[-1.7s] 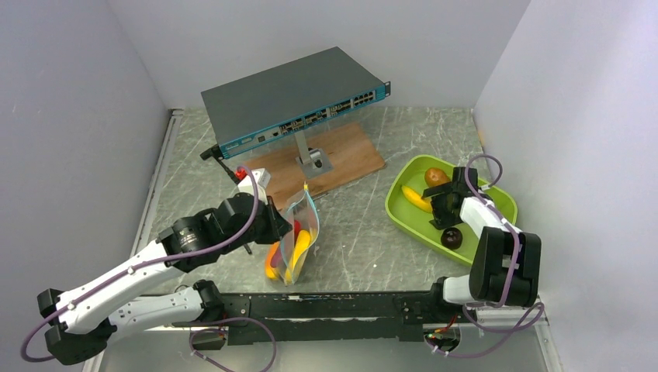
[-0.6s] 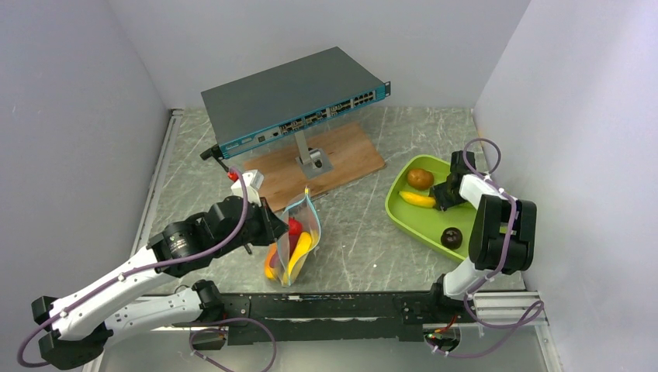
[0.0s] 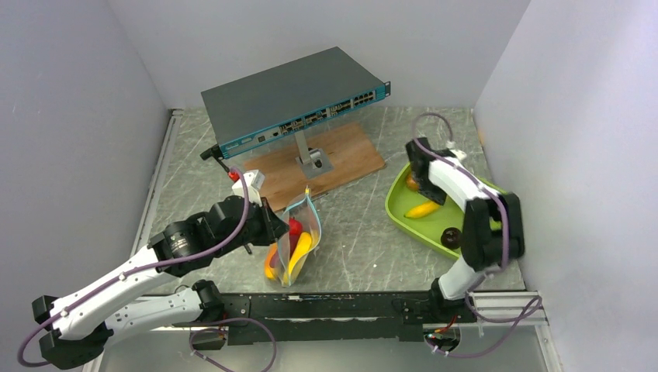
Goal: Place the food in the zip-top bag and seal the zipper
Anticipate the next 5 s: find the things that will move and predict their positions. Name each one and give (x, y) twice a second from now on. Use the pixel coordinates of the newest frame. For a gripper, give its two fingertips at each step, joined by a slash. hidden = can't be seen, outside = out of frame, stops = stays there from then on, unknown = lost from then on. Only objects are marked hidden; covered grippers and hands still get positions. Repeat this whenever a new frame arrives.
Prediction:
clear zip-top bag with toy food: (295, 239) (295, 241) (295, 242) (295, 242) (296, 242) (300, 240) (307, 236) (313, 234) (319, 234) (325, 236) (329, 237)
yellow bananas: (428, 204) (422, 205) (424, 212) (425, 211) (438, 208) (418, 187) (385, 189) (373, 214) (368, 219) (358, 214) (351, 214)
robot's left gripper: (288, 227)/(288, 227) (287, 227)/(287, 227) (285, 228)/(285, 228) (286, 228)/(286, 228) (289, 230)/(289, 230) (297, 228)/(297, 228) (312, 224)/(312, 224) (328, 218)/(328, 218) (336, 221)/(336, 221) (344, 221)/(344, 221) (345, 221)/(345, 221)
robot's right gripper: (437, 199)/(443, 203) (417, 197)/(435, 202) (420, 210)/(435, 225) (424, 203)/(433, 218) (441, 214)/(443, 217) (425, 170)/(430, 174) (381, 189)/(388, 189) (367, 216)/(374, 215) (367, 212)/(375, 211) (358, 209)/(366, 208) (349, 208)/(356, 208)

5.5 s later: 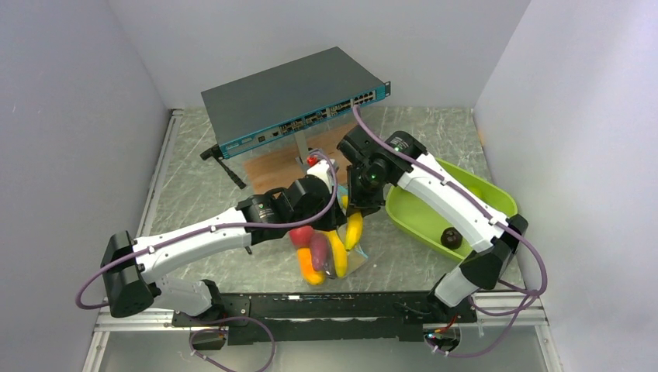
yellow bananas: (353, 219) (356, 222) (356, 212) (353, 226) (352, 230) (353, 238) (350, 238) (346, 237) (345, 236) (346, 245) (339, 239)
robot's left gripper: (345, 219)/(345, 219) (344, 219)/(344, 219) (348, 221)/(348, 221) (346, 219)/(346, 219) (344, 220)/(344, 220) (340, 221)/(340, 221) (340, 218)/(340, 218) (332, 216)/(332, 216) (331, 217)/(331, 217) (316, 220)/(316, 220) (310, 220)/(310, 220)
robot's right gripper: (350, 215)/(358, 216) (355, 215)/(362, 215) (356, 202)/(363, 201) (351, 214)/(359, 214) (349, 217)/(357, 217) (343, 225)/(362, 225) (343, 220)/(357, 220) (348, 201)/(370, 198) (368, 215)/(369, 215) (334, 215)/(334, 215) (333, 210)/(333, 210)

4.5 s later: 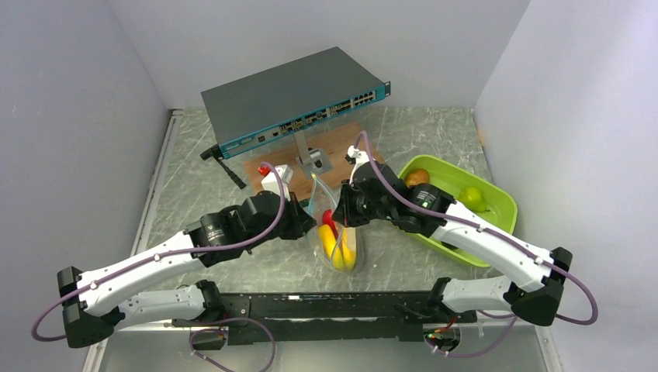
clear zip-top bag with toy food: (334, 228) (325, 227) (321, 228) (314, 231) (311, 234) stops
yellow bananas: (347, 246) (338, 238) (332, 238) (324, 239) (322, 242) stops
robot's left gripper: (315, 221)/(315, 221) (310, 219)/(310, 219) (309, 221)/(309, 221) (310, 222)/(310, 222) (301, 225)/(301, 225) (297, 227)/(297, 227) (298, 229)/(298, 229) stops
robot's right gripper: (334, 216)/(334, 216) (334, 209)/(334, 209) (332, 216)/(335, 215) (330, 191)/(351, 185) (392, 168)/(415, 174) (411, 184)/(429, 195) (414, 192)/(426, 208) (412, 183)/(423, 199) (415, 173)/(428, 192) (420, 171)/(432, 188) (429, 172)/(436, 183)

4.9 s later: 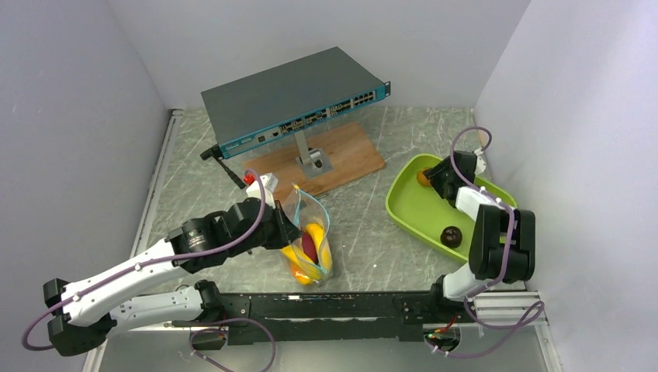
brown potato: (428, 178) (427, 148) (323, 191) (312, 205) (304, 216) (297, 222) stops
robot's right gripper: (427, 174)/(434, 184) (424, 149)/(433, 158) (322, 199)/(332, 190) (304, 223)/(317, 210) (300, 228)/(320, 206) (300, 224)/(324, 201) (368, 166)/(399, 170) (430, 188)/(446, 212) (465, 187)/(466, 215) (472, 185)/(473, 213) (471, 186)/(473, 211)

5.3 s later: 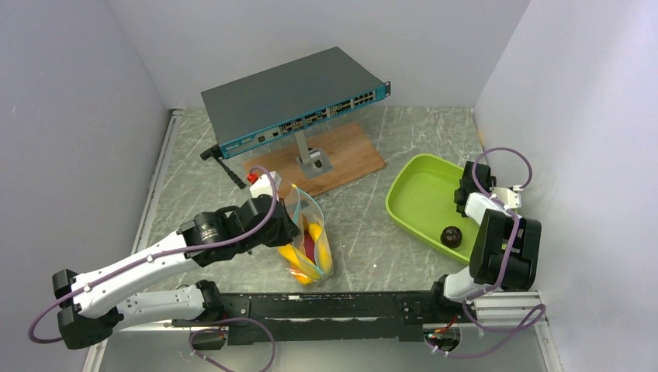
green pear: hidden hidden (400, 173) (337, 204) (296, 209) (294, 223) (302, 238) (305, 242) (305, 242) (305, 240) hidden
robot's left gripper: (299, 231)/(299, 231) (297, 234)/(297, 234) (296, 234)/(296, 234) (293, 234)/(293, 234) (290, 233)/(290, 233) (286, 232)/(286, 232) (286, 232)/(286, 232) (286, 232)/(286, 232) (287, 232)/(287, 232) (293, 229)/(293, 229) (287, 228)/(297, 225)
robot's right gripper: (471, 189)/(472, 207) (466, 182)/(467, 198) (392, 168)/(404, 180) (331, 214)/(346, 206) (290, 224)/(304, 207) (292, 239)/(305, 221) (302, 256)/(314, 235) (297, 258)/(316, 229) (307, 228)/(333, 212) (291, 266)/(313, 239) (298, 252)/(304, 246)

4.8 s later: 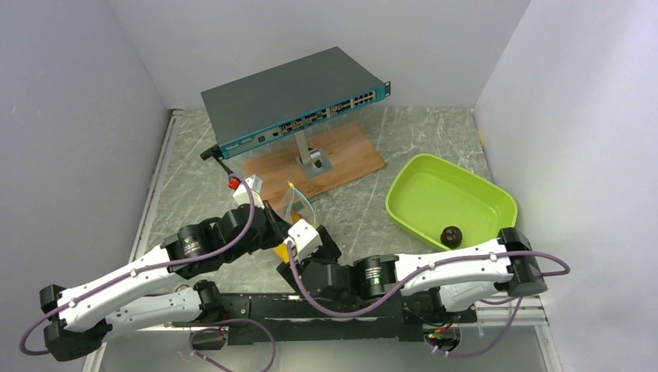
clear zip-top bag with toy food: (301, 237) (299, 236) (307, 243) (312, 246) (313, 246) (313, 247) (313, 248) (313, 248) (315, 250) stops
brown potato: (295, 224) (291, 225) (295, 233) (296, 237) (298, 238) (298, 239) (298, 239) stops
green pear: hidden (307, 237) (312, 241) (315, 243) (318, 244) (319, 245) (319, 246) (318, 246) (317, 246) (317, 246) (322, 250)
robot's left gripper: (293, 227)/(293, 227) (262, 224)/(286, 228) (260, 211)/(283, 236) (274, 201)/(289, 216) (284, 202)/(292, 211) (291, 207)/(293, 210) (291, 211)/(293, 213) (291, 212)/(291, 212) (291, 214)/(291, 214) (290, 215)/(290, 215) (278, 203)/(289, 220)
robot's right gripper: (287, 264)/(310, 242) (311, 241)/(311, 241) (322, 243)/(322, 243) (327, 244)/(327, 244) (327, 245)/(327, 245) (324, 247)/(324, 247) (325, 247)/(325, 247) (306, 237)/(328, 210) (298, 211)/(318, 193) (295, 210)/(305, 199) (304, 215)/(304, 215)

